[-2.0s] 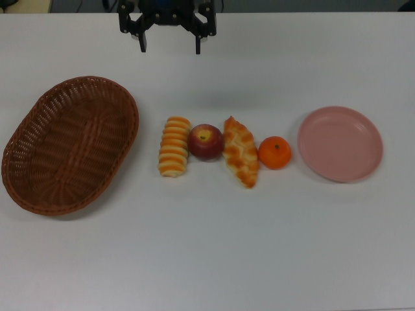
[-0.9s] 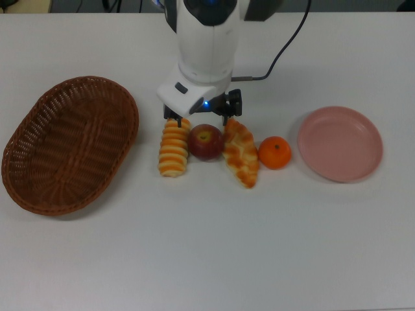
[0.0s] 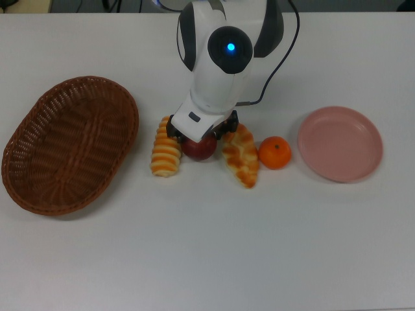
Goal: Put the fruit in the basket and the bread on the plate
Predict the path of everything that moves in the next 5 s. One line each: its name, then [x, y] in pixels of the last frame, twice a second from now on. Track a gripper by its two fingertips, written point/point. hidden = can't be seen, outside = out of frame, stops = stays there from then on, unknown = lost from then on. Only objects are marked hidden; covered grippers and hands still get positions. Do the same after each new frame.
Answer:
red apple: [198, 143] [198, 143] [139, 116] [88, 133] [84, 144] [87, 150] stops
ridged bread roll: [167, 146] [168, 146] [168, 146] [168, 146] [168, 146] [168, 146] [168, 146] [168, 146] [168, 146] [171, 147] [186, 145]
gripper: [181, 140]/[217, 137] [181, 140]/[215, 138] [127, 110]/[168, 114] [55, 121]/[93, 127] [67, 135]/[103, 139] [81, 129]/[122, 132] [139, 125]/[178, 124] [158, 127]/[195, 125] [153, 127]/[185, 125] [165, 129]/[176, 128] [182, 129]/[189, 128]

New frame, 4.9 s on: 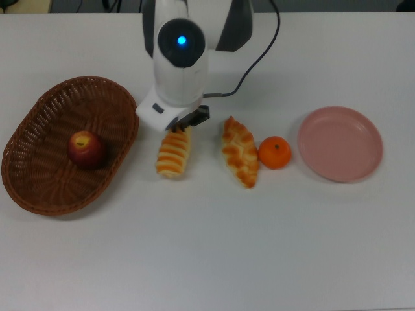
ridged bread roll: [175, 147] [252, 130] [318, 109] [333, 108] [323, 119] stops
orange: [275, 153] [275, 153] [275, 153] [275, 153] [275, 153] [275, 153] [275, 153] [275, 153] [274, 153] [269, 156] [254, 163]
gripper: [176, 130]/[183, 129] [248, 111]/[255, 110] [311, 90]/[318, 89] [326, 89]/[333, 88] [319, 103]/[337, 99] [319, 95]/[353, 88] [266, 116]/[303, 114] [258, 138]/[294, 135] [255, 148]/[290, 146] [254, 151]/[283, 149] [239, 157]/[271, 157]

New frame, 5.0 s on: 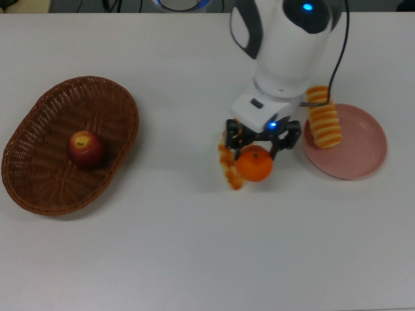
braided pointed bread: [236, 153] [236, 153] [236, 153] [236, 153] [236, 153] [236, 153] [236, 153] [237, 154] [257, 152] [344, 117] [343, 117]
orange: [254, 163] [92, 162] [62, 169] [56, 175] stops
gripper: [239, 157]/[271, 157] [86, 150]/[119, 162] [30, 148]/[63, 159] [34, 156]/[74, 169] [127, 144]/[170, 149] [210, 138]/[249, 136] [225, 144]/[260, 141] [230, 146]/[249, 145] [257, 139]/[262, 139] [343, 103]/[347, 102] [347, 105]/[351, 105]

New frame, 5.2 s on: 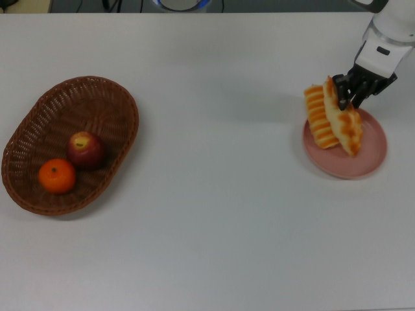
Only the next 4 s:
braided pointed bread: [343, 117] [362, 114] stops
gripper: [344, 107]/[355, 105] [325, 84]/[362, 81] [208, 29]/[259, 32] [136, 5]/[187, 11] [128, 30]/[175, 37] [123, 41]/[171, 49] [123, 51]/[171, 59] stops

